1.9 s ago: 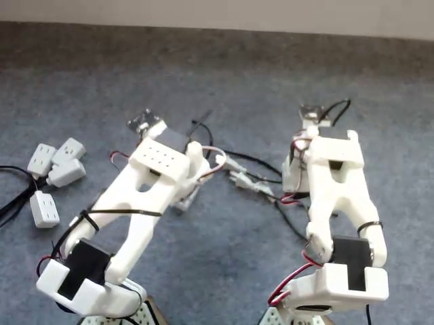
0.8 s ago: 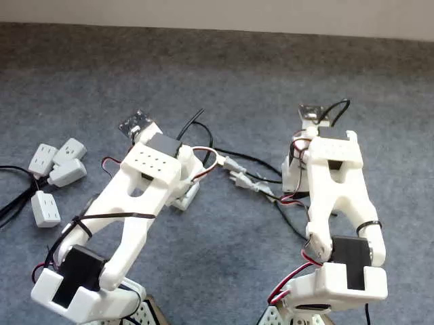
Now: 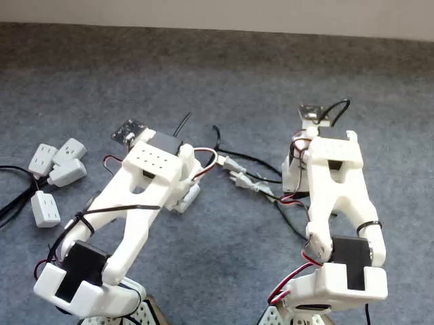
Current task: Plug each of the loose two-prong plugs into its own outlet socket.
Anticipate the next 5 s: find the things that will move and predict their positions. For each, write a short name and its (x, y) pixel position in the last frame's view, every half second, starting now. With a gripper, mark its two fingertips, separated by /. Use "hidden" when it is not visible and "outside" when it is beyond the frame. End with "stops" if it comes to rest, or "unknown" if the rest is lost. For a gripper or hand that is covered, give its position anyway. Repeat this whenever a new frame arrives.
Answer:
white outlet socket with black cord: (184, 197) (182, 195) (180, 190) (180, 188) (180, 189) hidden hidden hidden (167, 92) stops
left gripper: (177, 192)/(184, 199) (170, 191)/(180, 197) (152, 187)/(174, 188) (148, 184)/(173, 195) (163, 182)/(180, 205) (163, 139)/(177, 160) (144, 83)/(162, 96) (100, 77)/(133, 80) (54, 85)/(96, 84) (28, 150)/(50, 169) (22, 142)/(41, 158)

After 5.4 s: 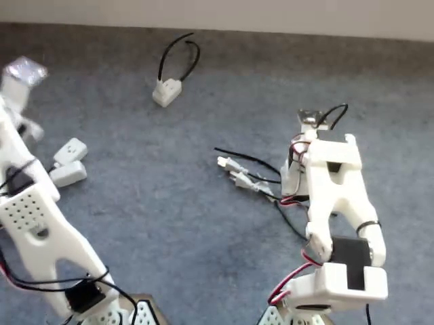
white outlet socket with black cord: hidden hidden (157, 188) (159, 191) (151, 188) stops
left gripper: (17, 135)/(34, 149) (72, 123)/(94, 134) (146, 184)/(168, 196) (149, 188)/(171, 202) (140, 187)/(164, 196) (137, 187)/(164, 195) (138, 188)/(169, 197) stops
right gripper: (296, 198)/(308, 197) (296, 198)/(308, 197) (296, 198)/(308, 197) (276, 198)/(288, 188) (262, 200)/(272, 181) (251, 207)/(261, 180) (243, 205)/(252, 179) (240, 196)/(249, 176) (238, 186)/(245, 171) (237, 178)/(244, 168) (237, 182)/(244, 171)

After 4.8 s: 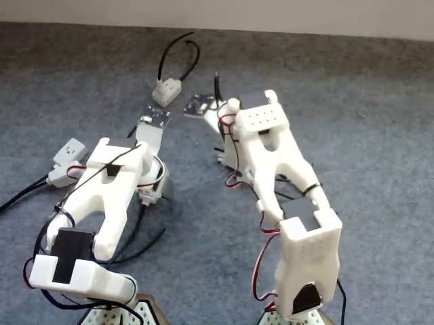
white two-prong plug with black cord: (232, 165) (230, 167) hidden hidden (228, 173) (227, 173) (226, 173) (226, 173) (226, 173) hidden hidden
right gripper: (238, 180)/(245, 169) (235, 184)/(242, 175) (234, 179)/(241, 169) (239, 192)/(244, 172) (236, 196)/(242, 175) (235, 190)/(241, 175) (231, 198)/(237, 186) (230, 200)/(236, 189) (229, 199)/(235, 188) (209, 201)/(215, 191) (193, 201)/(198, 192)

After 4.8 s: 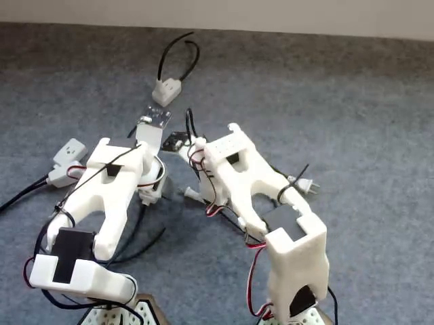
white outlet socket with black cord: (151, 188) (145, 187) (139, 185) (124, 183) (120, 181) (120, 181) (134, 183) (144, 183) (143, 183) hidden (143, 183)
left gripper: (139, 189)/(171, 199) (123, 189)/(158, 194) (108, 188)/(145, 189) (80, 189)/(119, 183) (73, 190)/(111, 181) (73, 190)/(111, 181) (93, 179)/(131, 172) (115, 158)/(155, 154) (163, 115)/(208, 116) (225, 105)/(264, 119) (243, 123)/(276, 147)
right gripper: (197, 202)/(202, 192) (186, 200)/(192, 191) (176, 197)/(182, 189) (172, 196)/(178, 188) (177, 196)/(183, 188) (177, 196)/(183, 188) (204, 159)/(211, 152) (231, 135)/(239, 128) (255, 152)/(264, 145) (267, 157)/(275, 149) (265, 156)/(274, 149)

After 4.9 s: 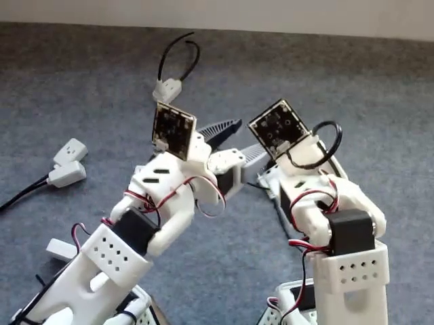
left gripper: (241, 122)/(275, 145) (250, 126)/(281, 157) (239, 126)/(273, 147) (225, 123)/(262, 134) (228, 127)/(262, 145) (235, 130)/(267, 155) (237, 128)/(269, 155) (232, 131)/(266, 150) (61, 110)/(103, 91) (60, 146)/(99, 133) (85, 162)/(126, 156)
right gripper: (266, 157)/(274, 150) (264, 150)/(272, 142) (275, 166)/(284, 158) (278, 178)/(286, 169) (262, 165)/(270, 157) (257, 154)/(265, 146) (262, 150)/(270, 143) (276, 149)/(284, 142) (244, 154)/(252, 146) (212, 180)/(217, 171) (259, 181)/(266, 173)

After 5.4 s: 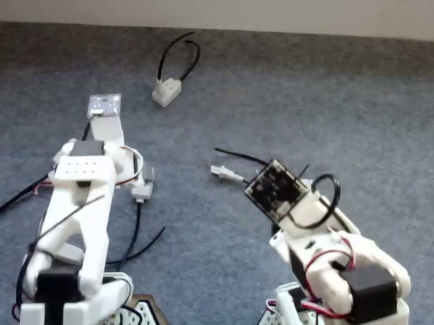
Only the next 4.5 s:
white outlet socket with black cord: (143, 183) (143, 183) (167, 184) (190, 186) (194, 187) (193, 189) (192, 190) (192, 190) (191, 191) (184, 193)
left gripper: (113, 181)/(152, 181) (129, 180)/(162, 181) (154, 181)/(183, 176) (178, 181)/(205, 172) (152, 173)/(181, 162) (114, 163)/(147, 151) (82, 155)/(118, 142) (77, 156)/(113, 142) stops
right gripper: (270, 202)/(278, 194) (271, 213)/(279, 205) (271, 213)/(279, 205) (271, 213)/(279, 205) (253, 208)/(261, 201) (230, 202)/(237, 195) (213, 196)/(218, 188) (214, 189)/(216, 179) (200, 183)/(201, 173) (188, 189)/(188, 179)

